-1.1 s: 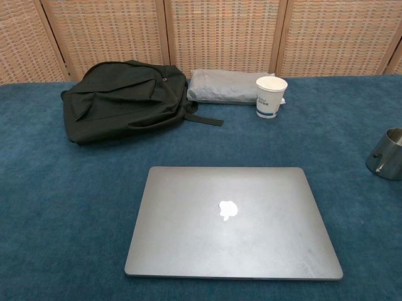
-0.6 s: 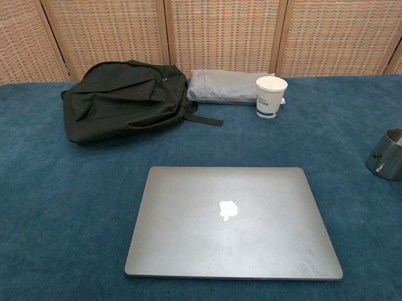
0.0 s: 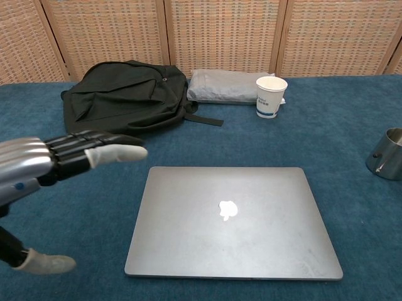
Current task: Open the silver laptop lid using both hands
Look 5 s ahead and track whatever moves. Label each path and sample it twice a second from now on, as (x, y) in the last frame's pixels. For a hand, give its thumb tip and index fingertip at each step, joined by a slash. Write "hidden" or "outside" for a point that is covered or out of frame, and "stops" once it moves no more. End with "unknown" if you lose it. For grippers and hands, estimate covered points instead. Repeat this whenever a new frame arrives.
silver laptop: (230, 222) (230, 222) (230, 222) (230, 222) (230, 221) (231, 215) (232, 195) (232, 175) (229, 175) stops
left robot hand: (73, 264)/(146, 153) (155, 274)/(237, 194) (201, 281)/(284, 213) (219, 289)/(303, 222) (226, 285)/(305, 221) (231, 270)/(304, 213) (233, 225)/(293, 174) (228, 168)/(270, 117) (227, 153)/(266, 100) (225, 145)/(264, 92) (220, 140)/(256, 87)
right robot hand: outside outside outside outside outside outside outside outside outside (377, 193)/(327, 187) (332, 204)/(291, 201)

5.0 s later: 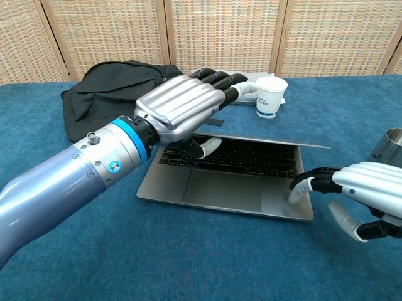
silver laptop: (227, 172) (226, 170) (226, 157) (227, 142) (227, 136) (228, 133) stops
left robot hand: (220, 140)/(256, 87) (219, 134)/(254, 80) (211, 103)/(247, 51) (185, 71)/(217, 22) (175, 60)/(204, 11) (178, 51)/(204, 3) (180, 45)/(204, 0) (181, 39)/(205, 0) (180, 35)/(202, 0) outside outside
right robot hand: (332, 204)/(291, 201) (322, 210)/(287, 211) (314, 216)/(280, 218) (309, 215)/(276, 219) (307, 213)/(275, 218) (309, 210)/(275, 215) (311, 208)/(276, 213) (309, 208)/(276, 213) (318, 194)/(283, 198) (354, 141)/(312, 139) outside

